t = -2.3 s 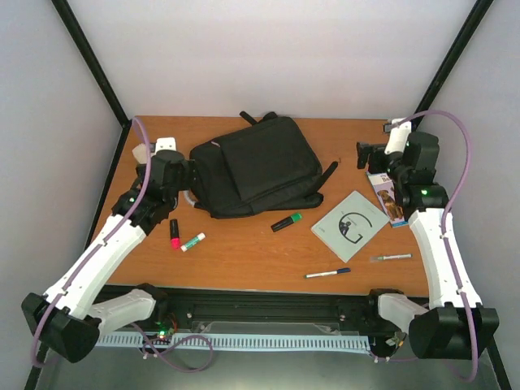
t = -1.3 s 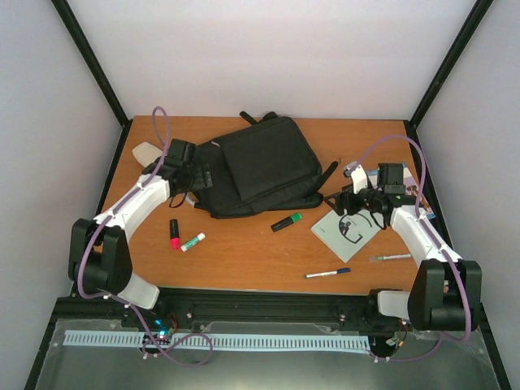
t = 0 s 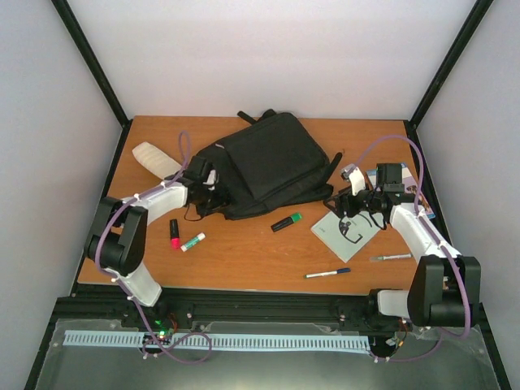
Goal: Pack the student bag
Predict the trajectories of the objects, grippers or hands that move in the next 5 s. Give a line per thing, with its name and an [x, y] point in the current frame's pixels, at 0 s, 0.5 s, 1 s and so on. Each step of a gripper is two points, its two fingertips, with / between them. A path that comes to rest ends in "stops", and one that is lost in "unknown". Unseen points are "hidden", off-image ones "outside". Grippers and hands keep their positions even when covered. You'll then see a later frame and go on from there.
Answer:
black backpack: [262, 167] [264, 167] [264, 167] [264, 167] [261, 167] [251, 167] [243, 166] [242, 166] [243, 167] [247, 175] [252, 184]
robot's left gripper: [219, 210]/[236, 203] [200, 202]/[219, 195] [195, 200]/[206, 194] [198, 201]/[204, 197] [203, 205]/[203, 205] [212, 218]/[212, 218] [212, 220]/[230, 215] [198, 168]/[225, 160] [188, 139]/[213, 134] [201, 163]/[224, 158] [205, 188]/[228, 182]
robot's right gripper: [324, 203]/[339, 194] [330, 186]/[345, 183] [324, 190]/[338, 189] [316, 194]/[329, 192] [303, 187]/[316, 184] [290, 173]/[304, 168] [288, 171]/[304, 166] [298, 194]/[314, 187] [298, 206]/[312, 196] [296, 209]/[310, 199] [297, 208]/[314, 199]

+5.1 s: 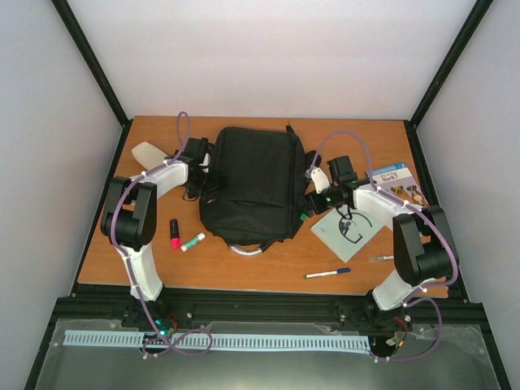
pale green book with a G: [350, 226] [350, 226] [350, 226] [350, 226] [350, 226] [350, 226] [350, 226] [350, 226] [349, 225] [339, 217] [332, 211]
robot's left gripper: [204, 193]/[227, 186] [201, 207]/[226, 199] [202, 200]/[227, 191] [191, 192]/[218, 183] [236, 189]/[261, 191] [277, 189]/[300, 197] [306, 181]/[331, 188] [319, 203]/[339, 205] [322, 212]/[341, 214] [308, 220]/[329, 222] [299, 204]/[326, 205]
robot's right gripper: [297, 208]/[313, 199] [289, 201]/[305, 195] [284, 188]/[298, 183] [311, 167]/[332, 164] [365, 200]/[389, 197] [371, 225]/[395, 220] [373, 237]/[391, 231] [372, 243]/[382, 240] [372, 242]/[380, 240] [359, 217]/[371, 215] [364, 200]/[379, 199]

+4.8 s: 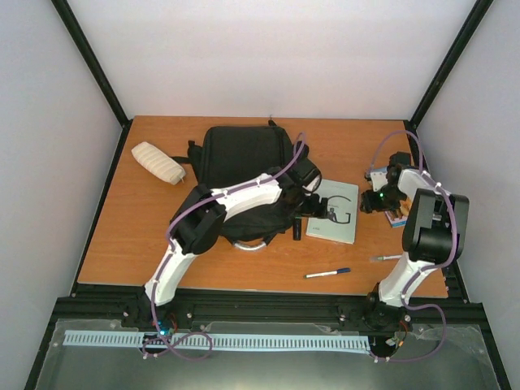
pale green book with a G: [332, 211] [332, 211] [332, 211] [332, 211] [333, 211] [335, 207] [342, 202] [341, 203] [336, 206] [336, 207] [325, 200]
robot's left gripper: [301, 215]/[327, 217] [306, 197]/[323, 196] [305, 203]/[325, 200] [311, 205]/[329, 202] [313, 205]/[331, 199] [317, 201]/[329, 195] [332, 197]/[344, 190] [338, 210]/[352, 205] [327, 216]/[339, 213] [329, 216]/[335, 214] [318, 208]/[324, 207]
robot's right gripper: [361, 210]/[375, 208] [355, 206]/[367, 207] [351, 212]/[358, 214] [351, 213]/[356, 214] [350, 212]/[354, 214] [350, 212]/[356, 214] [350, 211]/[358, 213] [346, 211]/[353, 213] [346, 211]/[353, 213] [346, 211]/[353, 213] [353, 202]/[365, 205]

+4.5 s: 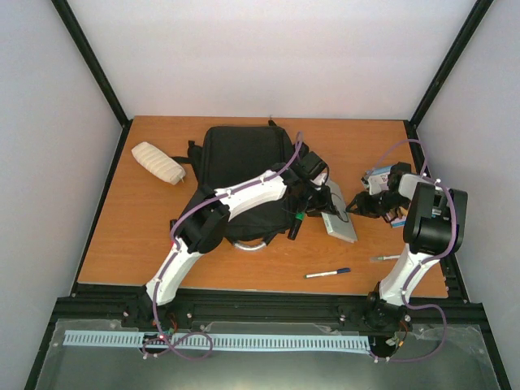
pale green book with a G: [336, 207] [324, 199] [311, 178] [301, 159] [304, 160] [306, 161] [316, 162] [334, 167] [342, 175] stops
robot's left gripper: [329, 216]/[335, 214] [316, 205]/[322, 204] [293, 177]/[298, 179] [291, 173]/[294, 174] [295, 171]/[296, 172] [295, 175]/[296, 177] [283, 170]/[291, 175] [247, 195]/[261, 202] [243, 221]/[255, 236] [234, 223]/[243, 239] [236, 222]/[242, 235]
robot's right gripper: [346, 211]/[353, 213] [355, 198]/[367, 200] [347, 184]/[361, 179] [327, 183]/[332, 173] [326, 181]/[324, 175] [325, 181]/[325, 179] [330, 178]/[331, 177] [345, 188]/[347, 188] [351, 191]/[354, 192] stops

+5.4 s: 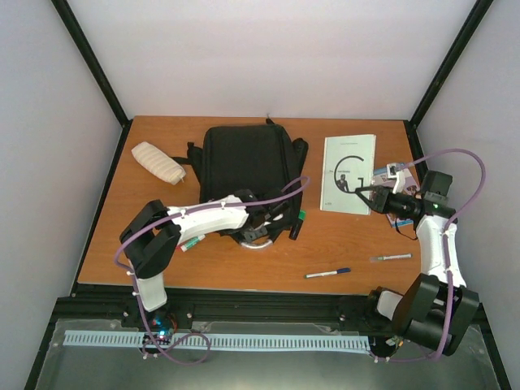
black backpack: [250, 182] [256, 175] [258, 171] [258, 169] [259, 171] [257, 173] [254, 172] [254, 174] [253, 175] stops
pale green book with a G: [348, 174] [353, 162] [340, 183] [325, 205] [303, 212] [289, 209] [281, 206] [282, 209] [284, 213] [286, 216] [288, 219]
robot's left gripper: [247, 225]/[247, 225] [263, 203]/[263, 203] [266, 184]/[266, 184] [268, 180]/[268, 180] [270, 175]/[270, 175] [268, 176]/[268, 176] [264, 183]/[264, 183] [261, 186]/[261, 186] [264, 197]/[264, 197] stops
robot's right gripper: [357, 190]/[360, 190] [363, 177]/[366, 178] [352, 192]/[354, 195] [336, 213]/[338, 216] [315, 217]/[317, 221] [299, 208]/[301, 211] [290, 207]/[295, 212] [295, 208]/[307, 207] [305, 213]/[316, 206] [286, 199]/[297, 184] [282, 192]/[283, 190]

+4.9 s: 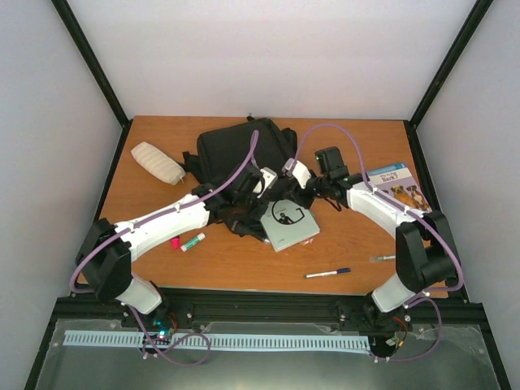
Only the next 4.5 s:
pale green book with a G: [288, 219] [288, 222] [288, 224] [288, 225] [288, 225] [287, 223] [283, 216] [277, 207] [273, 198] [274, 200]
robot's left gripper: [266, 200]/[266, 200] [255, 195]/[271, 206] [259, 194]/[263, 198] stops
robot's right gripper: [282, 195]/[286, 189] [283, 188]/[283, 188] [285, 190]/[285, 189] [285, 190]/[286, 190] [295, 218]/[299, 202] [305, 247]/[304, 228] [296, 244]/[295, 231] [293, 232]/[293, 222] [286, 216]/[288, 204] [291, 223]/[291, 218]

